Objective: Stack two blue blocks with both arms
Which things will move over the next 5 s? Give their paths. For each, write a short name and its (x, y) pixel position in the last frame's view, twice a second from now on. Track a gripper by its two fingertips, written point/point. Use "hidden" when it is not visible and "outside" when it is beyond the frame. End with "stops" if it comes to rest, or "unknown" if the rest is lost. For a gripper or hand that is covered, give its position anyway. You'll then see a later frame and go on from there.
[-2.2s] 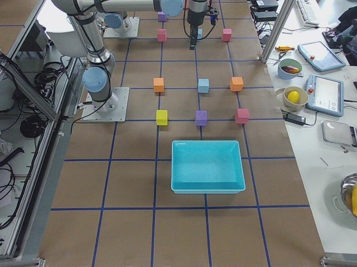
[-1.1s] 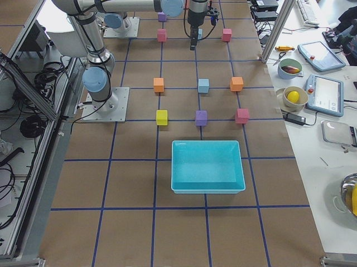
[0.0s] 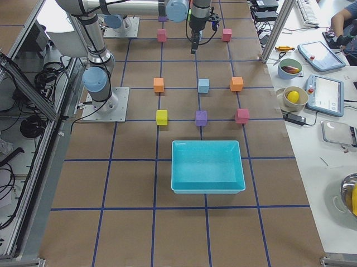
light blue block: (204, 86) (204, 86) (204, 86) (204, 86) (204, 86) (205, 82) (210, 71) (215, 60) (217, 56) stops
light blue block: (197, 34) hidden hidden (197, 34) (197, 34) (197, 34) (197, 34) (197, 34) (199, 31) (202, 24) (204, 20)
left gripper: (193, 54)/(193, 49) (199, 67)/(199, 62) (205, 80)/(205, 74) (202, 88)/(203, 82) (205, 90)/(204, 84) (207, 86)/(207, 81) (212, 75)/(211, 69) (216, 63)/(215, 58) (218, 58)/(217, 53) stops
right gripper: outside outside outside outside (198, 24)/(198, 19) (198, 33)/(198, 28) (198, 34)/(198, 30) (199, 36)/(199, 31) (200, 33)/(200, 29) (203, 27)/(203, 22) (205, 22)/(205, 18)

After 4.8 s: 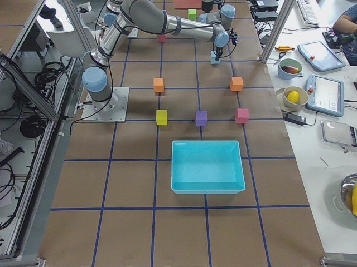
light blue block: (204, 20) hidden hidden hidden hidden (216, 48) (218, 49) stops
left gripper: (217, 60)/(216, 55) (220, 59)/(219, 54) (222, 57)/(222, 52) (225, 56)/(225, 51) (215, 52)/(214, 47) (204, 51)/(204, 46) (198, 51)/(198, 46) (193, 52)/(193, 47) stops
right gripper: (205, 22)/(205, 18) outside outside outside outside (217, 50)/(216, 46) (218, 51)/(218, 47) (219, 52)/(219, 47) (220, 52)/(219, 48) (220, 53)/(220, 48) outside

